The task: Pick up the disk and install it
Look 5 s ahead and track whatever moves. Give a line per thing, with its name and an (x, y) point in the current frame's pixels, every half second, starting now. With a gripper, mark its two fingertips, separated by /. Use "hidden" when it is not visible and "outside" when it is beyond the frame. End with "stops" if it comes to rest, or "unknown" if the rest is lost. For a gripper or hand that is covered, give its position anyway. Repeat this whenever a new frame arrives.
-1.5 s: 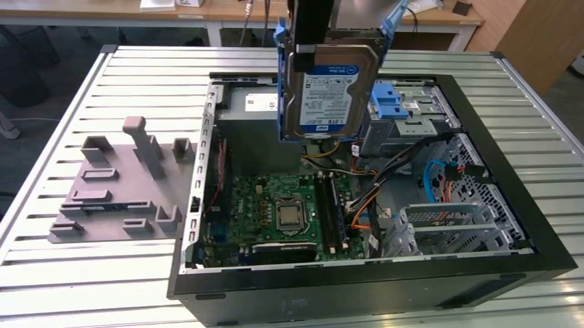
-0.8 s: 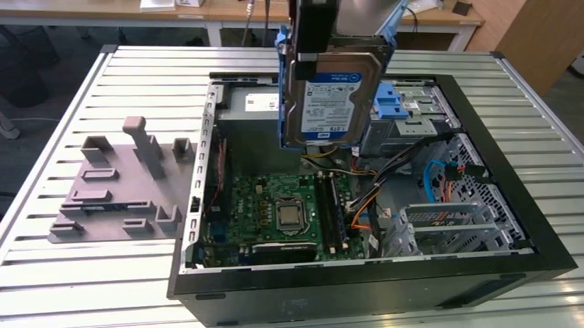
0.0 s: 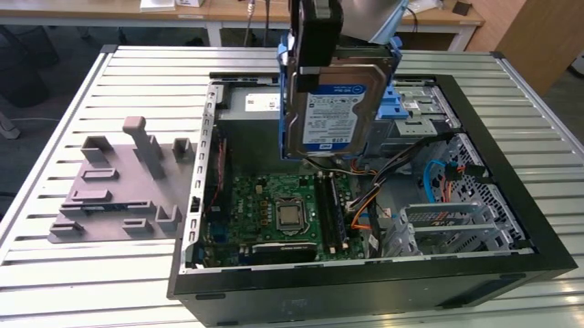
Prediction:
hard disk in blue caddy: (336, 105) (340, 109) (345, 113) (351, 116) (358, 117) (365, 118) (368, 121) (371, 125) (374, 131) (381, 135) (391, 137)
gripper: (304, 75)/(307, 91) (306, 81)/(309, 97) (311, 84)/(314, 101) (319, 86)/(322, 103) (328, 87)/(332, 104) (334, 89)/(338, 106) (335, 92)/(340, 109) (337, 96)/(342, 114) (340, 101)/(345, 119) (347, 105)/(352, 124) (357, 107)/(363, 126)

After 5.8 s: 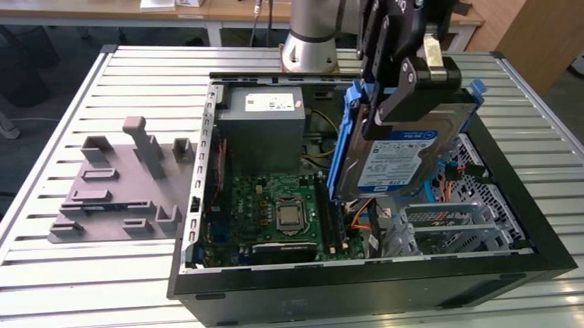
hard disk in blue caddy: (401, 145) (409, 149) (417, 153) (424, 157) (432, 159) (440, 161) (447, 163) (452, 163) (458, 164) (463, 165) (468, 166)
gripper: (367, 116)/(374, 135) (376, 121)/(384, 142) (383, 128)/(391, 150) (391, 133)/(399, 154) (400, 135)/(410, 156) (411, 135)/(421, 157) (420, 136)/(430, 157) (428, 136)/(439, 157) (435, 137)/(446, 158) (442, 137)/(453, 159) (447, 138)/(459, 159)

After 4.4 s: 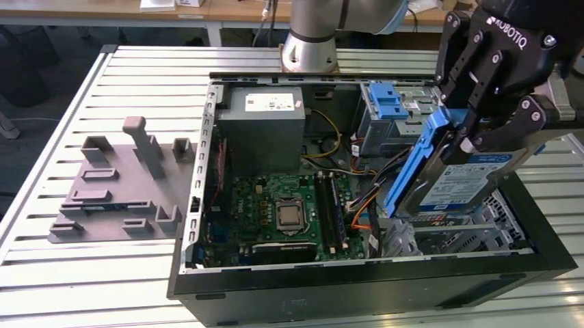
hard disk in blue caddy: (462, 165) (467, 165) (472, 166) (476, 167) (480, 168) (482, 169) (482, 171) (482, 173) (480, 176) (478, 179) (476, 182)
gripper: (440, 137)/(452, 158) (446, 138)/(458, 159) (452, 139)/(464, 160) (458, 140)/(471, 161) (463, 142)/(475, 163) (465, 144)/(477, 164) (467, 144)/(480, 165) (467, 146)/(480, 167) (466, 148)/(479, 168) (464, 150)/(477, 171) (462, 153)/(475, 173)

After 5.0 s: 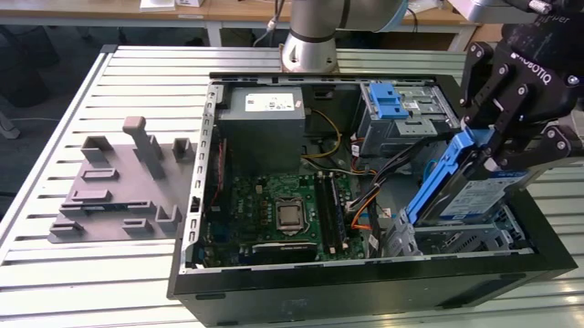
hard disk in blue caddy: (476, 182) (474, 185) (472, 189) (470, 192) (467, 196) (453, 216) (445, 227) (443, 231) stops
gripper: (462, 153)/(475, 173) (460, 156)/(472, 177) (458, 159)/(469, 180) (455, 163)/(467, 183) (453, 166)/(464, 187) (450, 169)/(461, 190) (447, 170)/(461, 195) (445, 174)/(457, 197) (447, 185)/(450, 191) (447, 190)/(447, 191) (445, 192)/(446, 192)

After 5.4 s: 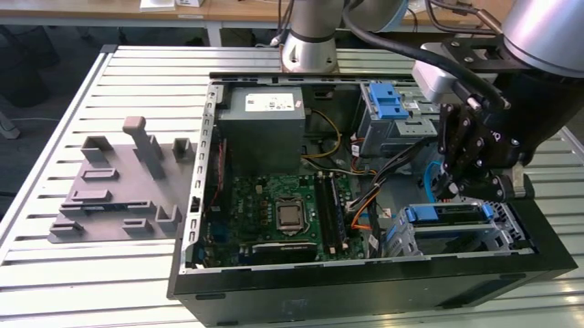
gripper: (444, 194)/(444, 194) (444, 195)/(444, 195) (450, 195)/(450, 195) (457, 194)/(457, 195) (464, 194)/(464, 194) (470, 193)/(471, 194) (476, 193)/(476, 193) (479, 191)/(479, 191) (480, 188)/(480, 188) (481, 185)/(481, 185) (483, 181)/(483, 181)

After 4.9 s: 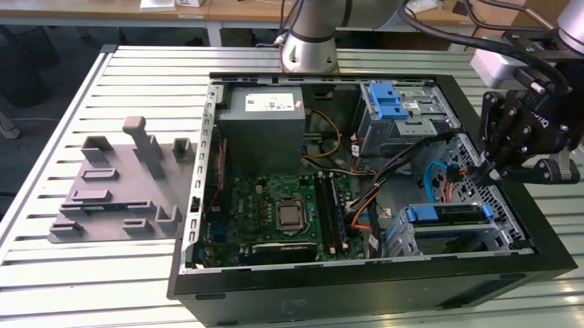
gripper: (483, 181)/(483, 182) (484, 177)/(484, 178) (484, 176)/(484, 176) (483, 175)/(483, 176) (484, 177)/(484, 177) (482, 176)/(483, 177) (480, 174)/(480, 175) (481, 172)/(481, 172) (480, 167)/(481, 169) (478, 163)/(480, 168) (477, 161)/(480, 169)

